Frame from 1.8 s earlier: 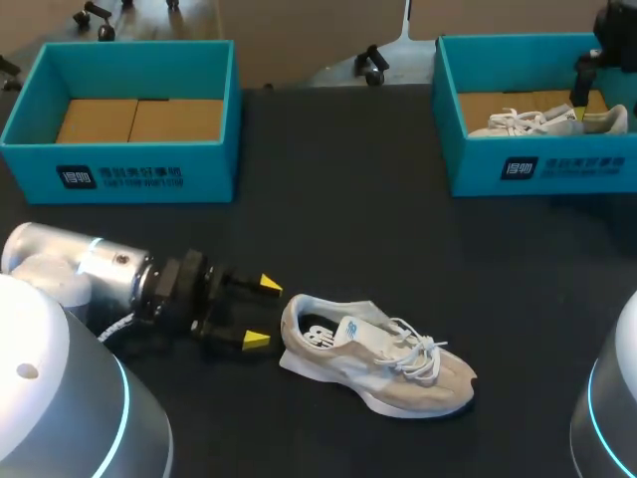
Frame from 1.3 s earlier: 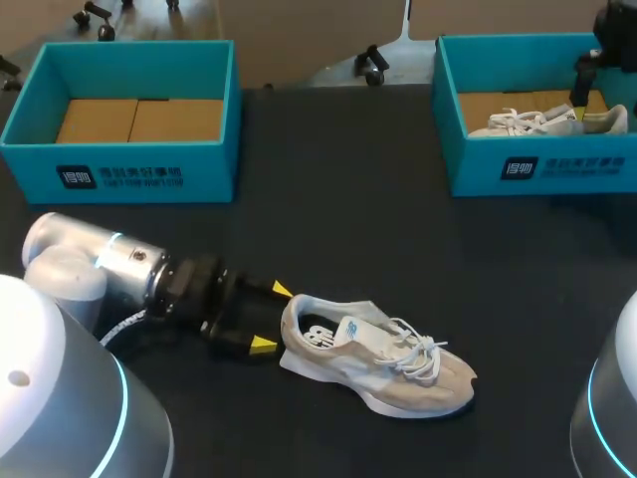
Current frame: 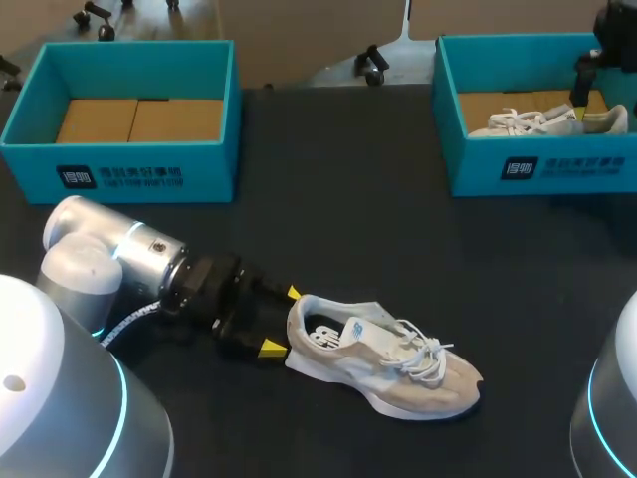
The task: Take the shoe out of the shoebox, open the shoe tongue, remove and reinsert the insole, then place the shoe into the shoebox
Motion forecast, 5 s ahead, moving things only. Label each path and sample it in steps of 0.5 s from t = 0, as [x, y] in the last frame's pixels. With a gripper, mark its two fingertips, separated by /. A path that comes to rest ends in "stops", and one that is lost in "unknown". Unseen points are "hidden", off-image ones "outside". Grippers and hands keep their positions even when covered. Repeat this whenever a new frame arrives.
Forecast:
robot's left gripper: [303, 309]/[285, 350] [311, 310]/[293, 350] [313, 312]/[295, 352] [318, 313]/[300, 353] [320, 315]/[301, 355] [314, 315]/[294, 355] [316, 316]/[296, 356] [321, 317]/[301, 356] stops

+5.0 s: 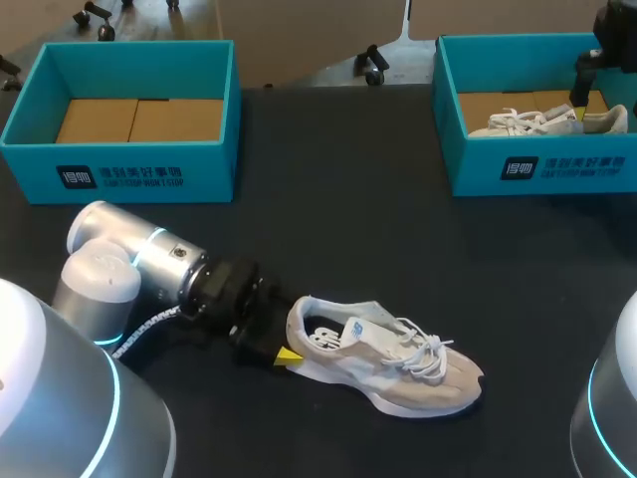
beige and white sneaker: [383, 360] [383, 358] [383, 356] [376, 351] [358, 340] [347, 336] stops
black insole with white logo: [373, 357] [373, 356] [373, 354] [367, 349] [350, 339] [340, 335] stops
robot's left gripper: [321, 319]/[302, 359] [326, 321]/[308, 362] [329, 323]/[311, 360] [319, 321]/[305, 360] [293, 314]/[285, 352] [286, 314]/[280, 353] stops
robot's right gripper: [581, 120]/[633, 117] [581, 120]/[633, 117] [581, 120]/[633, 117] [581, 120]/[633, 117] [581, 120]/[633, 117] [581, 120]/[633, 117] [581, 120]/[633, 117] [575, 119]/[629, 118] [543, 148]/[601, 152] [533, 168]/[593, 173] [456, 224]/[519, 235]

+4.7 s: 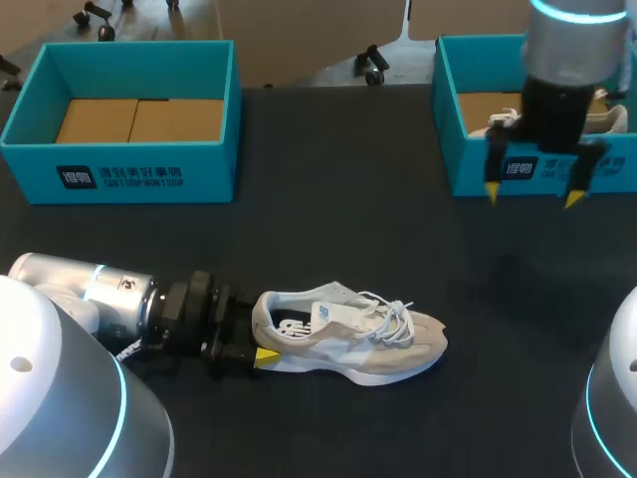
robot's right gripper: [502, 194]/[565, 200] [455, 229]/[518, 241] [435, 244]/[498, 253] [391, 254]/[453, 265] [357, 279]/[420, 288] [334, 314]/[395, 321] [311, 316]/[370, 319] [290, 317]/[348, 314] [297, 323]/[352, 313] [317, 326]/[369, 309] [326, 323]/[378, 306]

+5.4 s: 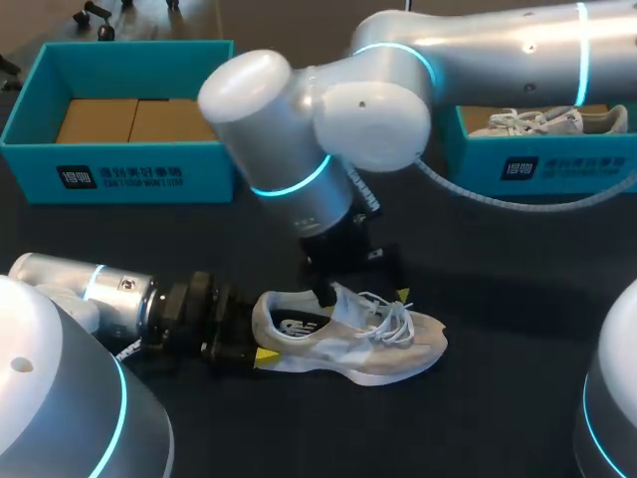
robot's right gripper: [345, 314]/[399, 301] [358, 305]/[380, 303] [364, 300]/[366, 300] [406, 293]/[408, 293] [432, 299]/[434, 299] [440, 310]/[450, 313] [410, 282]/[464, 293] [373, 246]/[431, 234] [377, 251]/[387, 242] [376, 247]/[376, 247] [327, 273]/[327, 273]

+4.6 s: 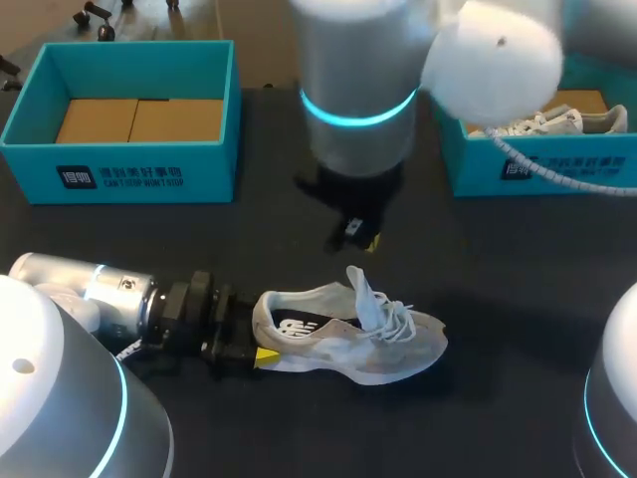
robot's right gripper: [369, 249]/[369, 249] [325, 272]/[325, 272] [317, 289]/[317, 289] [312, 290]/[312, 290] [311, 298]/[311, 298] [306, 308]/[306, 308] [309, 305]/[309, 305] [323, 313]/[323, 313] [341, 315]/[341, 315] [346, 328]/[348, 317] [346, 342]/[349, 328]

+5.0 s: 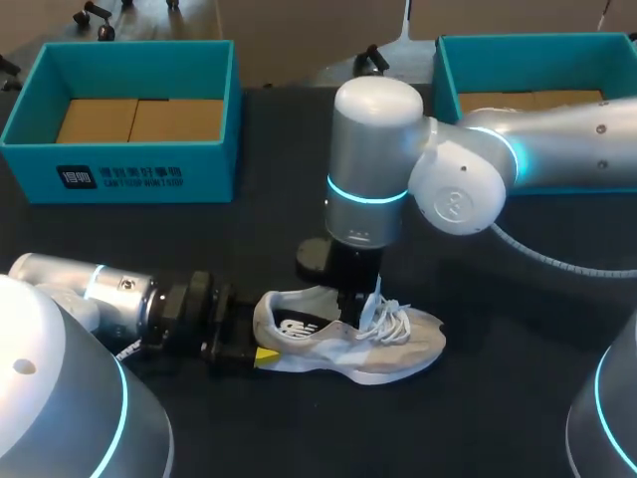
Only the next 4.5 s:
black insole with white logo: [341, 335] [340, 337] [340, 337] [339, 327] [339, 322] stops
robot's right gripper: [346, 342]/[349, 328] [346, 341]/[346, 340] [345, 339]/[345, 338] [346, 318]/[346, 317] [345, 306]/[345, 305] [350, 308]/[350, 307] [345, 312]/[340, 292] [329, 307]/[328, 290] [324, 295]/[324, 295] [324, 305]/[327, 284]

